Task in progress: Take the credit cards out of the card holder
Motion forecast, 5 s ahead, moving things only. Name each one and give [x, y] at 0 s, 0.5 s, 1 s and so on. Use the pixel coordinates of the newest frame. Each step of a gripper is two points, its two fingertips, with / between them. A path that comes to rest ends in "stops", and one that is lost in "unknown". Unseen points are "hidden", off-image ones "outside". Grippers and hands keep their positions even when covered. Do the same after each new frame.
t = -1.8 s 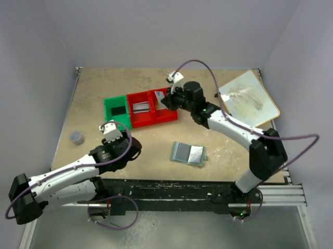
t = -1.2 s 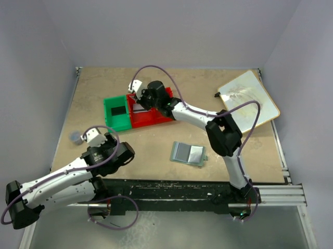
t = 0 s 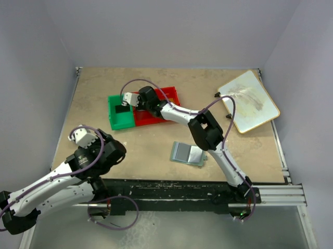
left gripper: [122, 147]/[117, 155] [122, 147]/[117, 155] [130, 144]/[125, 152] [138, 142]/[133, 150] [145, 140]/[140, 148] stops
right gripper: [136, 106]/[138, 109] [136, 106]/[138, 109] [151, 120]/[155, 123] [165, 133]/[173, 137] [178, 147]/[188, 150] stops

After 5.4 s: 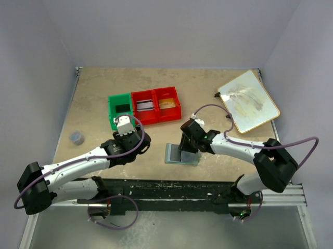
left gripper: [147, 139]/[143, 147] [151, 140]/[147, 148] [159, 143]/[155, 150] [171, 148]/[168, 152] [174, 150]/[170, 154] [173, 151]/[170, 155] [171, 151]/[168, 155] [170, 151]/[167, 155] [171, 151]/[167, 155] [171, 152]/[168, 156] [171, 154]/[167, 158]
right gripper: [180, 149]/[188, 153] [182, 146]/[189, 150] [182, 146]/[188, 152] [179, 150]/[185, 159] [180, 152]/[184, 159] [180, 152]/[183, 158] [180, 152]/[182, 157] [179, 152]/[181, 157] [178, 152]/[181, 156] [181, 152]/[183, 155] [186, 153]/[187, 155]

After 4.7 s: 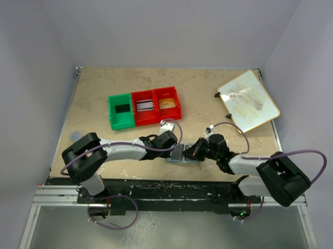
black card: [177, 152] [182, 153] [183, 153] [184, 153] [184, 153] [183, 152] [183, 151] [188, 145] [192, 134] [179, 113] [146, 98]
left gripper: [172, 153]/[168, 157] [170, 154]/[167, 158] [173, 151]/[170, 155] [179, 151]/[176, 155] [179, 151]/[176, 155] [178, 151]/[175, 156] [177, 152]/[173, 156] [172, 150]/[169, 154] [164, 142]/[160, 147] [135, 128]/[130, 134] [110, 119]/[108, 126]
right gripper: [184, 152]/[185, 155] [187, 153]/[189, 155] [188, 154]/[189, 156] [188, 154]/[189, 156] [186, 154]/[188, 157] [184, 153]/[186, 156] [186, 151]/[187, 153] [192, 146]/[193, 148] [196, 134]/[197, 136] [183, 114]/[184, 116] [151, 100]/[152, 102]

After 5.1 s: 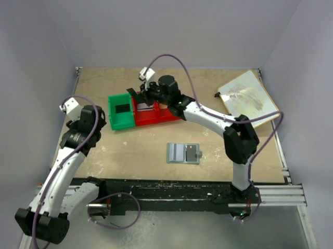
green and red bin set: [145, 108] [145, 108] [148, 108] [152, 107] [154, 107] [156, 107] stops
silver card: [145, 105] [145, 105] hidden hidden hidden hidden [157, 104] stops
black card: [134, 95] [126, 98] hidden hidden hidden hidden hidden hidden [135, 106] stops
left gripper: [104, 117]/[102, 125] [97, 121]/[94, 130] [90, 118]/[96, 130] [83, 115]/[98, 129] [81, 113]/[100, 129] [81, 113]/[101, 129] [83, 113]/[102, 129] [86, 112]/[104, 129] [89, 111]/[107, 128] [120, 116]/[130, 134] [171, 126]/[168, 144]
right gripper: [139, 96]/[140, 99] [131, 100]/[132, 102] [128, 103]/[130, 105] [125, 106]/[127, 109] [125, 108]/[128, 111] [127, 109]/[130, 112] [133, 106]/[135, 112] [145, 99]/[148, 109] [157, 92]/[160, 106] [172, 110]/[177, 122] [188, 147]/[196, 153]

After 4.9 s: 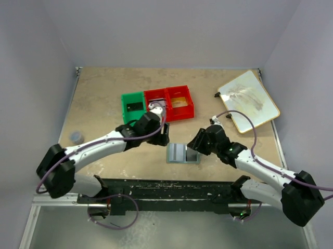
black card: [191, 153] [191, 153] [189, 150] [182, 141] hidden [173, 146] [173, 146] [175, 147] [177, 149] [179, 147] [180, 146]
left gripper: [168, 126]/[166, 144] [186, 129]/[180, 144] [184, 141]/[178, 153] [181, 152]/[178, 164] [185, 156]/[182, 168] [175, 145]/[172, 154] [171, 141]/[167, 148] [170, 144]/[166, 150] [174, 150]/[170, 155] stops
right gripper: [188, 145]/[196, 151] [188, 158]/[195, 163] [186, 156]/[193, 161] [185, 139]/[192, 144] [184, 134]/[188, 141] [178, 140]/[184, 147] [174, 146]/[182, 151] [176, 147]/[182, 152] [179, 148]/[183, 152] [182, 147]/[185, 150] [184, 146]/[186, 149]

